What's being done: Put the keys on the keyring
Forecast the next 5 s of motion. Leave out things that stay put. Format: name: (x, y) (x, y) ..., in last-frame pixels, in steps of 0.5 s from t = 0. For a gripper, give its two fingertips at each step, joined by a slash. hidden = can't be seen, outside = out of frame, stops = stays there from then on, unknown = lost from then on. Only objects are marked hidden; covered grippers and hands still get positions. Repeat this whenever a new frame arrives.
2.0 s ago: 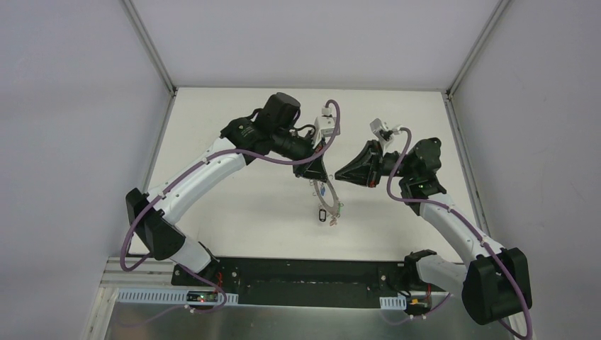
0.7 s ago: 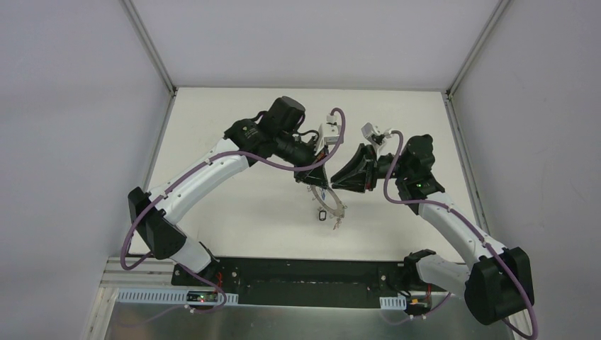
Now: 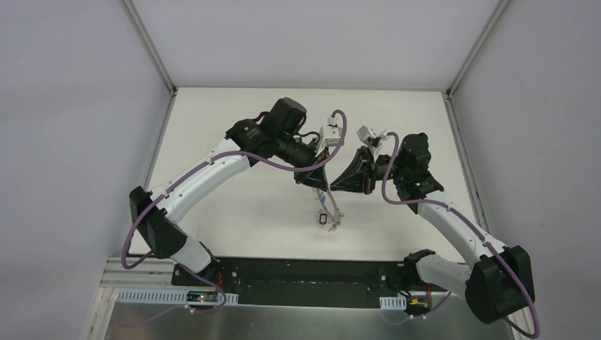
large flat metal keyring: (329, 200) (331, 198) (331, 194) (331, 192) stops
key with blue tag: (322, 198) (323, 196) (324, 189) (325, 187) stops
key with black tag: (323, 219) (324, 215) (324, 215) (326, 209) (327, 210) (328, 212) (327, 213) (329, 210) (330, 206) (327, 208) (325, 209)
key with green tag: (341, 216) (336, 219) (331, 217) (330, 213) (332, 214) (335, 214) (343, 211) (345, 209) (345, 207) (349, 204) (344, 208)
key with red tag: (333, 226) (331, 225) (324, 225) (324, 220) (325, 221) (326, 223) (336, 222) (339, 219) (338, 216) (343, 217) (337, 219)
robot's left gripper: (330, 187)/(330, 188) (330, 185)/(331, 187) (331, 177)/(332, 183) (328, 176)/(329, 180) (330, 178)/(330, 179) (333, 179)/(334, 180) (334, 178)/(335, 182) (337, 172)/(339, 180) (338, 177)/(338, 180) stops
robot's right gripper: (330, 187)/(329, 186) (331, 185)/(331, 185) (333, 178)/(333, 178) (334, 176)/(334, 176) stops

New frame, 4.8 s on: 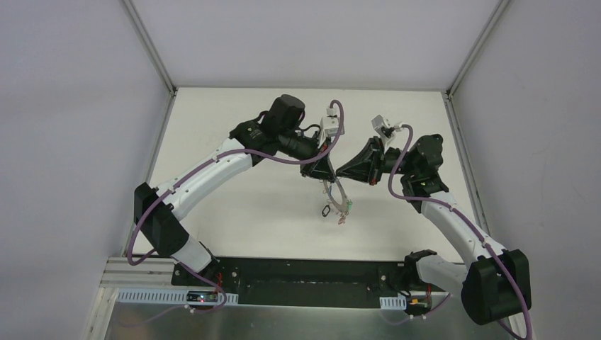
large flat metal keyring: (336, 191) (333, 191) (329, 191) (327, 196) (326, 202) (327, 202) (328, 204) (330, 203) (330, 200) (334, 191) (336, 185)
key with blue tag: (330, 188) (328, 190) (325, 190) (324, 194) (325, 198) (326, 200) (326, 201) (325, 201) (326, 196) (329, 182) (333, 175)
key with green tag: (348, 206) (338, 211) (331, 213) hidden hidden hidden hidden (339, 221) (333, 221) (329, 210) (326, 203)
key with red tag: (342, 220) (329, 219) (322, 220) (328, 222) (338, 224) (343, 223) (340, 227) (332, 231) (324, 230) (323, 219) (321, 212)
robot's left gripper: (336, 177)/(337, 178) (333, 177)/(333, 178) (331, 181)/(331, 183) (329, 187)/(330, 188) (331, 190)/(331, 192) (333, 192)/(333, 193) (332, 192)/(332, 193) (331, 193)/(331, 194) (333, 188)/(333, 192) (329, 168)/(330, 179) (331, 163)/(332, 173)
robot's right gripper: (336, 171)/(336, 171) (336, 175)/(336, 175) (337, 177)/(337, 173) (337, 181)/(336, 172) (335, 188)/(333, 179) (333, 191)/(332, 185) (332, 190)/(331, 187) (331, 190)/(331, 190) (332, 186)/(332, 186) (338, 167)/(338, 167) (340, 165)/(340, 165)

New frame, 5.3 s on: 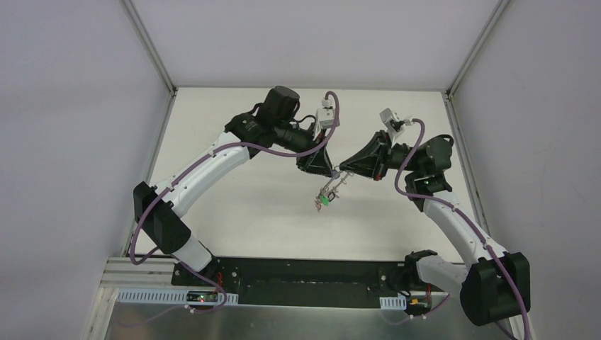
key with black tag: (332, 196) (336, 199) (338, 202) (333, 202) (331, 204) (331, 204) (334, 204) (333, 208) (329, 209) (333, 209) (335, 205)
key with green tag: (324, 200) (326, 200) (329, 201) (338, 202) hidden (347, 204) (338, 208) (342, 210) (350, 207) hidden (351, 202)
key with red tag: (318, 205) (321, 206) (324, 208) (330, 212) (348, 211) (340, 215) (330, 217) (336, 219) (341, 219) (345, 217) (345, 215)
robot's right gripper: (340, 164)/(340, 164) (340, 165)/(340, 165) (340, 166)/(340, 166) (341, 166)/(341, 166) (340, 168)/(340, 167) (344, 178)/(344, 167) (344, 182)/(344, 173) (341, 179)/(341, 176) (341, 176)/(341, 176) (343, 173)/(343, 173) (343, 171)/(343, 171)

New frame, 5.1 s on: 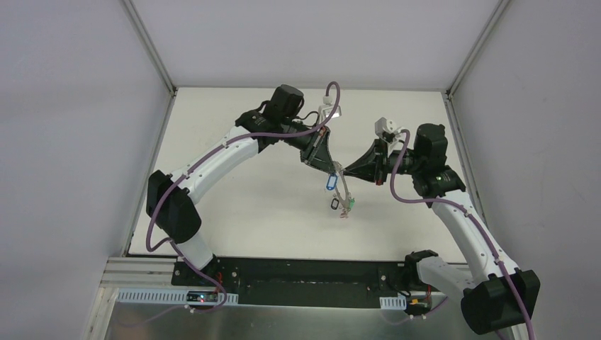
key with green tag: (351, 202) (343, 206) (336, 207) (335, 208) (340, 207) (346, 206) (350, 203) (349, 203) (346, 205) (353, 203) (355, 202)
key with red tag: (344, 214) (334, 217) (328, 216) (327, 216) (333, 216) (337, 217) (343, 214) (340, 215) (336, 216) (341, 213) (346, 217)
robot's left gripper: (337, 170)/(337, 171) (337, 172)/(337, 172) (336, 171)/(336, 172) (336, 171)/(336, 171) (337, 172)/(337, 172) (338, 174)/(338, 174) (333, 175)/(335, 179) (331, 170)/(334, 183) (340, 169)/(342, 183) (347, 177)/(347, 182) (345, 182)/(345, 184)

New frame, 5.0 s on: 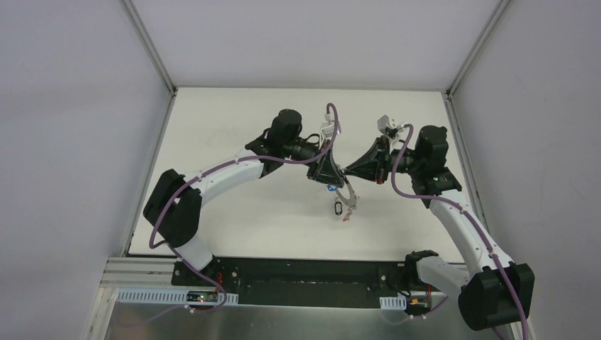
large flat metal keyring: (344, 185) (342, 185) (341, 186) (341, 187) (341, 186) (340, 186) (342, 168) (358, 149) (346, 165) (334, 181) (328, 189)
key with blue tag: (332, 187) (328, 186) (325, 185) (327, 183) (327, 183) (325, 182) (334, 159) (342, 147) (326, 169) (309, 191) (307, 207)
key with black tag: (338, 209) (336, 203) (332, 206) (336, 202) (335, 202) (336, 203) (335, 191) (350, 162) (351, 167) (352, 171) (352, 174)
key with green tag: (355, 202) (348, 204) (339, 207) (337, 206) (339, 205) (340, 205) (342, 190) (351, 164) (338, 173) (325, 182) (319, 186)
key with red tag: (347, 217) (336, 218) (327, 218) (331, 215) (333, 213) (334, 214) (337, 199) (349, 171) (343, 169) (336, 166) (333, 165)
robot's left gripper: (345, 183)/(345, 184) (341, 182)/(341, 183) (340, 180)/(340, 180) (341, 180)/(341, 181) (341, 180)/(341, 180) (340, 178)/(340, 179) (338, 163)/(339, 164) (354, 144)/(355, 145) (330, 181)/(331, 181) (313, 196)/(313, 196) (304, 205)/(308, 207)
robot's right gripper: (345, 170)/(345, 170) (344, 170)/(344, 170) (344, 171)/(344, 171) (344, 171)/(344, 171) (344, 171)/(344, 170) (344, 171)/(344, 170) (345, 174)/(348, 158) (350, 167)/(355, 152) stops

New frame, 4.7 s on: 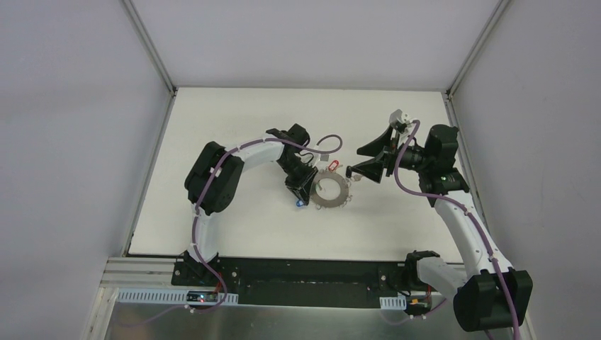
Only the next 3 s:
robot's left gripper: (308, 202)/(309, 203) (301, 204)/(307, 207) (292, 191)/(302, 200) (261, 150)/(281, 167) (208, 141)/(239, 156) (180, 153)/(216, 159) (179, 160)/(214, 162)
robot's right gripper: (351, 166)/(357, 151) (352, 166)/(358, 150) (354, 165)/(360, 148) (357, 154)/(372, 138) (365, 150)/(385, 140) (367, 152)/(389, 145) (369, 150)/(391, 144)

